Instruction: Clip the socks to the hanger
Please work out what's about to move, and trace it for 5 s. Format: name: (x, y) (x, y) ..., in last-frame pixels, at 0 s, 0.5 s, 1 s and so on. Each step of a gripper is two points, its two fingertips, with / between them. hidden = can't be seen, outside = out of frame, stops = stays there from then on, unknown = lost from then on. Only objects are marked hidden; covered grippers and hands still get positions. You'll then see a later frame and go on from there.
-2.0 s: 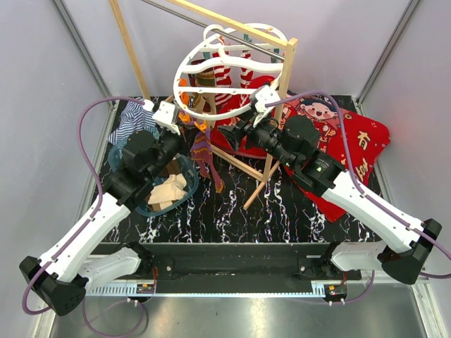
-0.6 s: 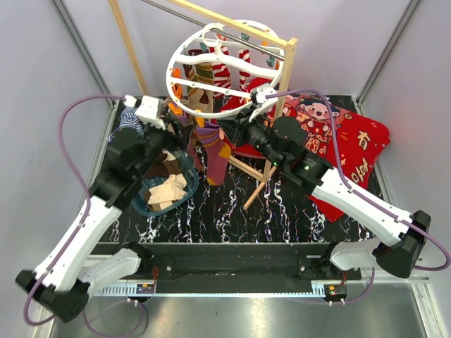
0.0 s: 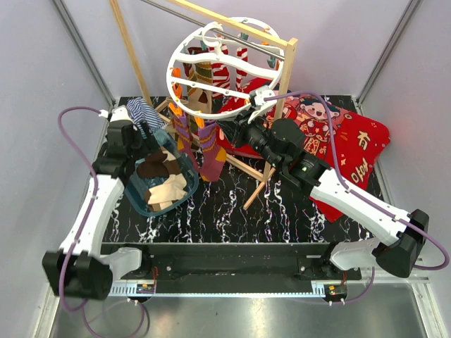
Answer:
brown sock with striped cuff: (159, 158) (158, 157) (156, 156) (145, 130) (154, 155) (161, 176) (158, 175) (155, 173) (155, 173) (149, 165) (148, 160)
robot's left gripper: (134, 149)/(154, 141) (137, 157)/(152, 148) (148, 151)/(148, 151) (128, 110)/(128, 110) (153, 166)/(153, 166) (163, 182)/(173, 178) (140, 161)/(150, 154) (140, 162)/(145, 159) (144, 164)/(144, 164) (131, 147)/(131, 147) (131, 132)/(131, 132)

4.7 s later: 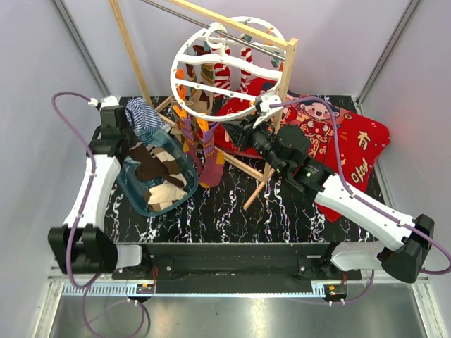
purple striped sock: (211, 155) (211, 155) (211, 155) (211, 155) (211, 155) (211, 155) (210, 154) (208, 154) (201, 152) (196, 149) (196, 148)
brown sock with striped cuff: (146, 161) (149, 160) (178, 169) (214, 176) (222, 172) (224, 168) (224, 166) (222, 162) (210, 156) (200, 152) (198, 151)
robot's left gripper: (128, 139)/(128, 139) (134, 131)/(134, 131) (174, 146)/(174, 146) (215, 150)/(215, 150) (221, 147)/(221, 147) (222, 141)/(222, 141) (223, 137)/(223, 137) (220, 134)/(220, 134) (202, 126)/(202, 126) (193, 122)/(193, 122) (191, 122)/(191, 122)
robot's right gripper: (225, 122)/(228, 121) (225, 122)/(228, 121) (225, 122)/(228, 121) (224, 122)/(227, 121) (224, 122)/(227, 121) (224, 122)/(227, 121) (224, 123)/(227, 121) (219, 130)/(238, 120) (232, 134)/(251, 121) (221, 140)/(238, 125) (210, 135)/(226, 118)

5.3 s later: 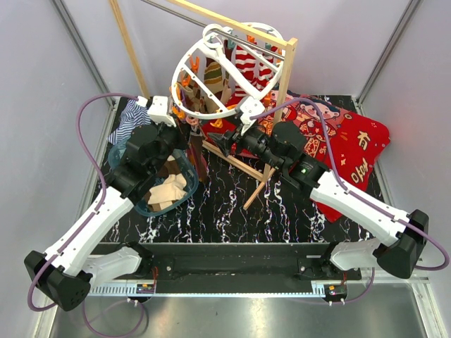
brown sock with striped cuff: (198, 151) (198, 150) (198, 150) (199, 149) (208, 156) (203, 151) (209, 155) stops
robot's left gripper: (191, 123)/(191, 123) (192, 124)/(192, 124) (192, 124)/(192, 124) (189, 120)/(193, 121) (177, 127)/(192, 132) (176, 131)/(196, 140) (154, 137)/(175, 137) (127, 148)/(141, 139) (141, 149)/(148, 145) (147, 156)/(153, 153) (149, 154)/(149, 154)
robot's right gripper: (208, 133)/(222, 117) (206, 127)/(220, 112) (207, 124)/(214, 116) (208, 121)/(214, 116) (212, 119)/(217, 117) (214, 119)/(219, 118) (217, 119)/(222, 117) stops

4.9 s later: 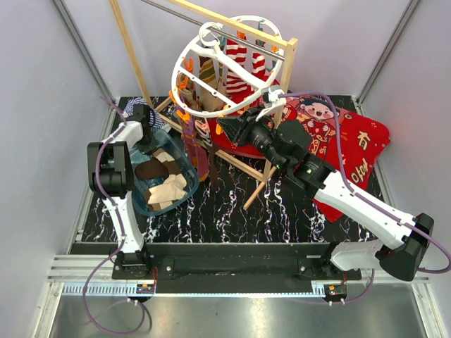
brown sock with striped cuff: (150, 164) (134, 138) (149, 153) (188, 158) (214, 168) (220, 166) (220, 162) (220, 163) (219, 161) stops
robot's left gripper: (150, 154)/(150, 154) (127, 126)/(127, 126) (134, 120)/(134, 120) (182, 140)/(182, 140) (220, 151)/(220, 151) (215, 141)/(215, 141) (216, 135)/(216, 135) (217, 138)/(217, 138) (217, 136)/(217, 136) (216, 133)/(216, 133) (216, 129)/(216, 129)

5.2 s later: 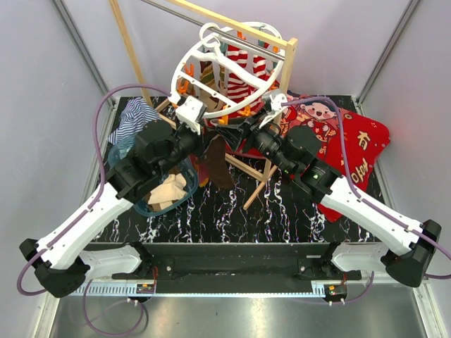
purple striped sock: (199, 151) hidden hidden hidden hidden hidden hidden hidden hidden (182, 125) (181, 124)
brown sock with striped cuff: (210, 155) (197, 148) (185, 141) (186, 142) stops
brown sock with striped cuff: (218, 158) (205, 151) (193, 143) (197, 145) (199, 146) (199, 146) (199, 146) (199, 146) (199, 148) (199, 153) (201, 154)
robot's left gripper: (216, 130)/(216, 130) (204, 125)/(204, 125) (188, 117)/(188, 117) (190, 117)/(190, 117) (191, 117)/(191, 117) (191, 117)/(191, 117) (194, 119)/(194, 119) (193, 118)/(193, 118) (190, 117)/(195, 119) (187, 132)/(200, 138) (212, 132)/(221, 137)
robot's right gripper: (217, 126)/(227, 120) (227, 137)/(243, 123) (227, 139)/(245, 125) (211, 136)/(227, 118) (204, 128)/(221, 109) (200, 124)/(219, 106) (202, 118)/(221, 103) (209, 112)/(216, 107) (210, 112)/(214, 110) (209, 116)/(212, 114) (211, 117)/(214, 116)

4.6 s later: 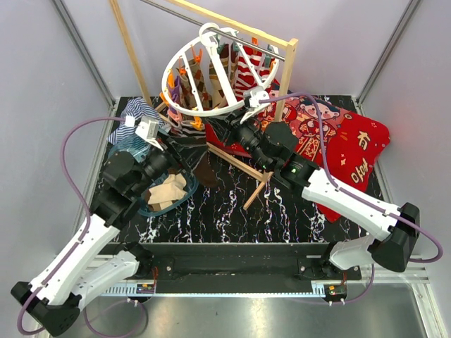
brown sock with striped cuff: (199, 154) (202, 155) (205, 154) (207, 153) (209, 154) stops
robot's left gripper: (197, 139)/(207, 144) (216, 130)/(223, 134) (219, 129)/(222, 131) (223, 132)/(225, 133) (222, 131)/(224, 132) (223, 132)/(225, 133) (224, 132)/(226, 133) (222, 131)/(225, 132) (225, 133)/(227, 135) (223, 136)/(225, 137) (203, 141)/(217, 146)
robot's right gripper: (208, 117)/(212, 115) (212, 117)/(215, 116) (214, 117)/(216, 117) (214, 118)/(216, 117) (211, 121)/(220, 118) (217, 122)/(232, 117) (217, 122)/(234, 116) (212, 127)/(230, 119) (215, 123)/(227, 119) (222, 121)/(224, 120) (220, 120)/(222, 119)

